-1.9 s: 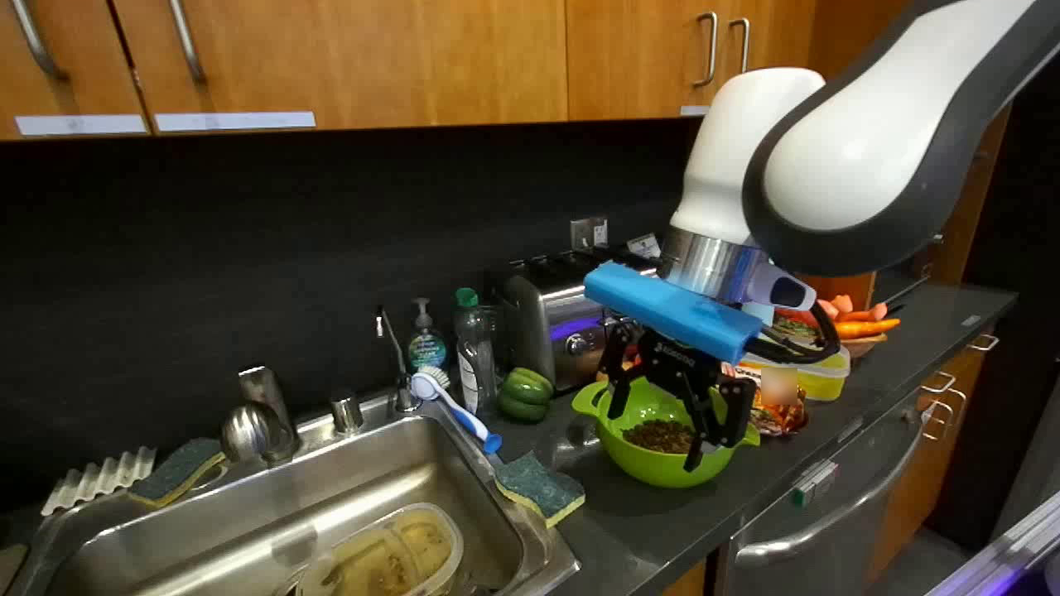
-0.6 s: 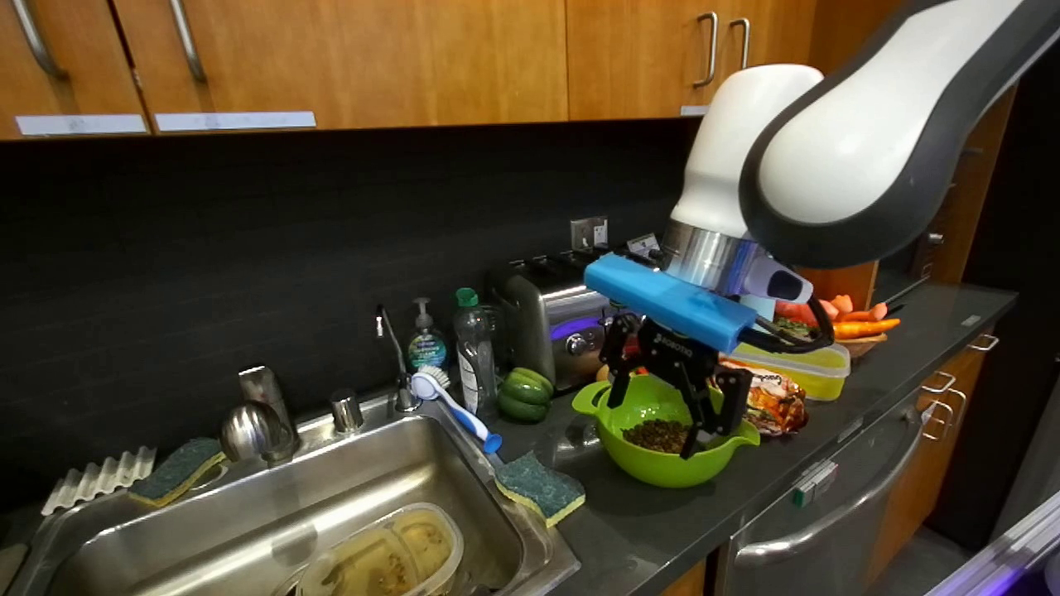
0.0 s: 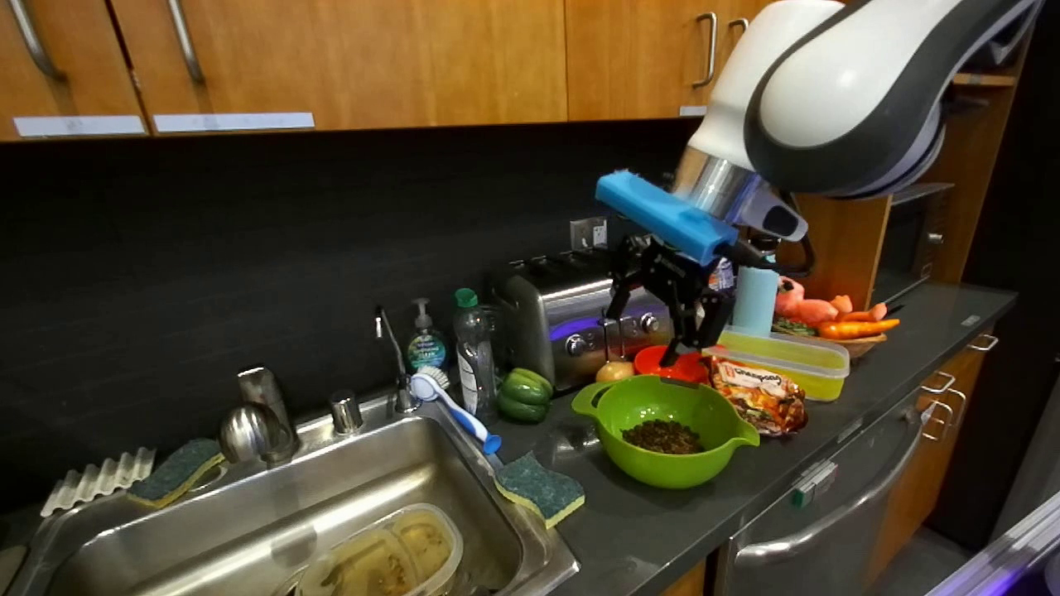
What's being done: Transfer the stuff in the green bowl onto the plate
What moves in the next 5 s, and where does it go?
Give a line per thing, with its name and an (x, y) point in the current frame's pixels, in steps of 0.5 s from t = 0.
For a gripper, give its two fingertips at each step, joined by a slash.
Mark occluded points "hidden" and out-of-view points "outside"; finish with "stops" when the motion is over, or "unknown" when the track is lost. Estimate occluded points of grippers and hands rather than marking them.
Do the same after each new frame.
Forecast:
green bowl with handle: (666, 430) (666, 430) (666, 430) (666, 430) (666, 430) (666, 430) (662, 427) (658, 424) (648, 420) (633, 423) (602, 425)
pile of brown food bits: (662, 437) (662, 437) (662, 437) (662, 437) (662, 437) (662, 437) (659, 435) (655, 433) (646, 428) (636, 430) (606, 429)
gripper: (664, 365)/(613, 321) (664, 362)/(613, 318) (669, 391)/(612, 347) (696, 451)/(631, 410) (707, 454)/(648, 414) (713, 478)/(657, 438) (705, 484)/(655, 447) (686, 480)/(665, 463) (678, 470)/(670, 464) (664, 460)/(659, 456) (642, 463)/(638, 460)

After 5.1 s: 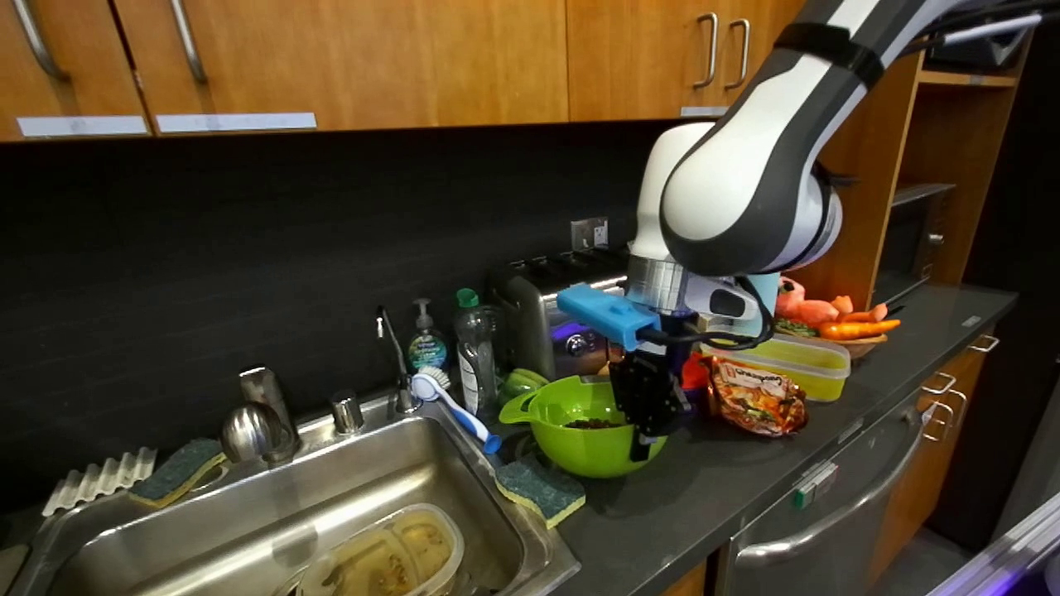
green bowl with handle: (593, 425) (576, 379) (589, 330) (608, 311) (632, 310) (649, 305) (653, 303) (614, 289) (582, 276) (586, 276) (591, 276)
gripper: (637, 459)/(634, 456) (608, 413)/(606, 411) (608, 361)/(606, 358) (624, 342)/(622, 340) (644, 341)/(642, 339) (663, 330)/(661, 328) (671, 332)/(669, 330) (634, 317)/(632, 314) (609, 311)/(607, 309) (617, 315)/(614, 312) (622, 311)/(620, 308)

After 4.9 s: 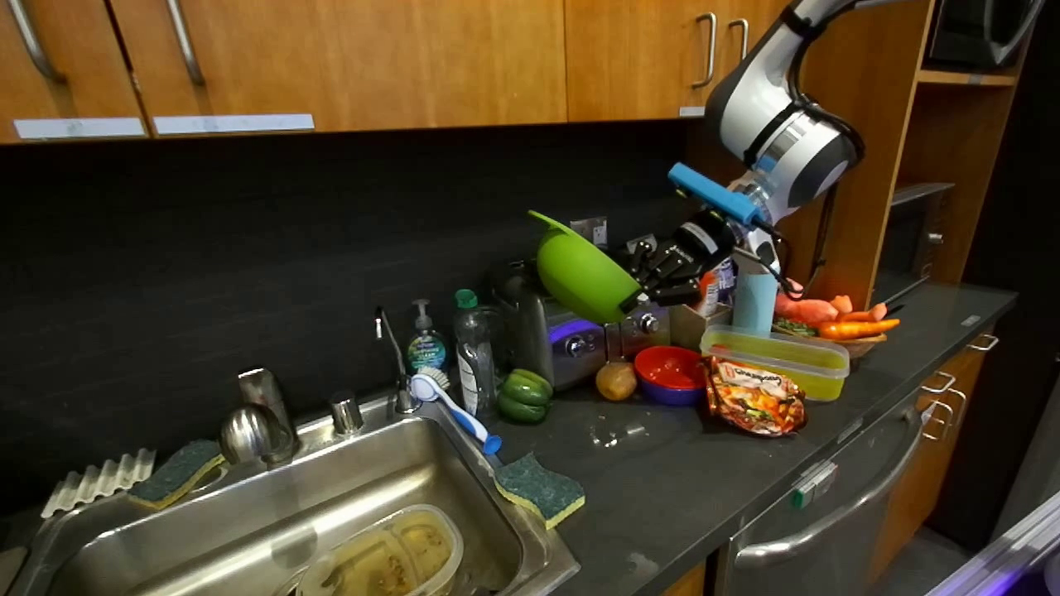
green bowl with handle: (590, 275) (602, 280) (609, 276) (620, 269) (634, 258) (638, 252) stops
gripper: (621, 311)/(619, 308) (635, 316)/(632, 313) (642, 315)/(639, 312) (654, 310)/(651, 308) (667, 301)/(665, 299) (670, 291)/(668, 288) (671, 287)/(669, 285) (672, 281)/(670, 279) stops

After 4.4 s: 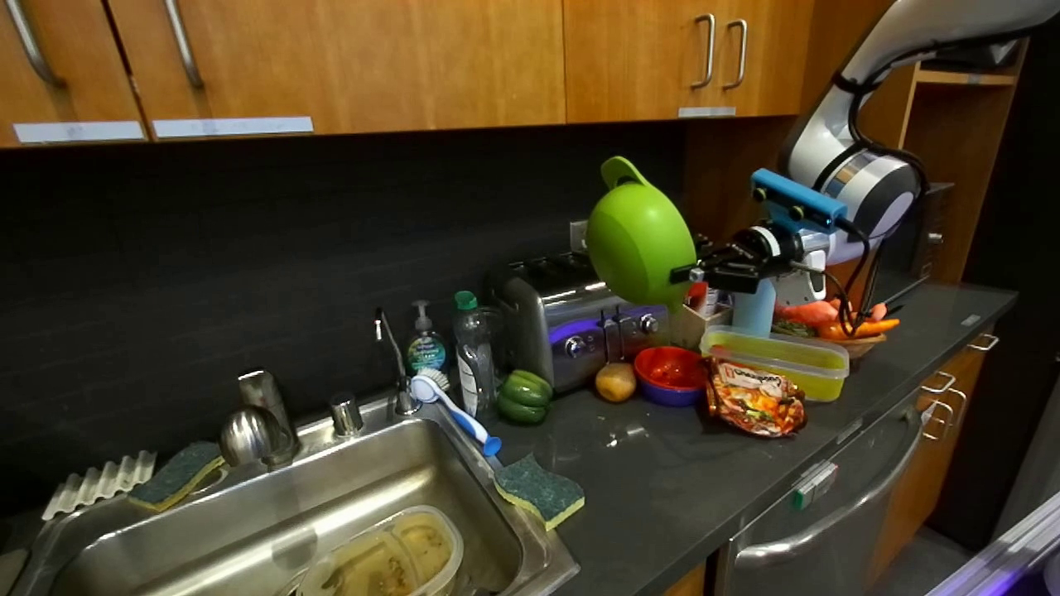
green bowl with handle: (639, 240) (641, 246) (643, 251) (645, 258) (647, 266) (650, 279) (652, 279) (652, 275) (652, 270) stops
gripper: (672, 277)/(669, 275) (672, 276)/(669, 273) (672, 285)/(670, 282) (674, 295)/(671, 293) (677, 303)/(675, 301) (684, 313)/(681, 311) (689, 313)/(686, 311) (689, 308)/(686, 306) (688, 307)/(685, 305) (692, 301)/(689, 299) (692, 298)/(688, 296)

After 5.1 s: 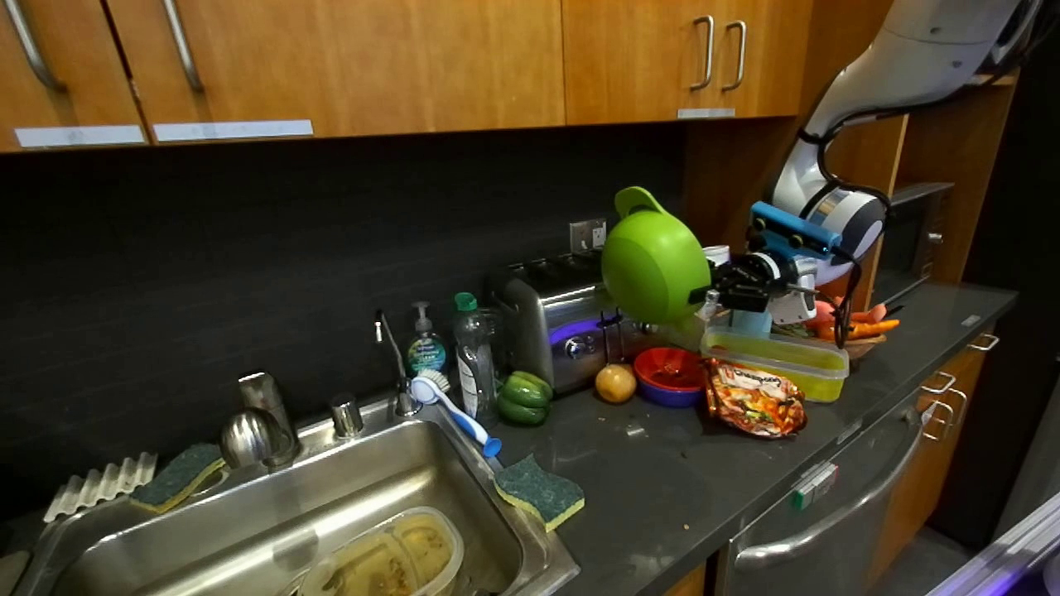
green bowl with handle: (656, 263) (655, 280) (655, 296) (650, 320) (643, 348) (637, 376) (636, 405) (629, 421) (623, 423) stops
pile of brown food bits: hidden hidden hidden hidden hidden hidden (658, 406) (652, 415) (643, 418) (633, 416) (633, 421)
gripper: (691, 298)/(688, 296) (691, 301)/(688, 298) (690, 326)/(687, 324) (685, 351)/(682, 349) (682, 368)/(679, 366) (680, 398)/(676, 396) (691, 425)/(687, 424) (698, 445)/(693, 444) (691, 446)/(686, 444) (686, 447)/(681, 445) (684, 450)/(680, 448)

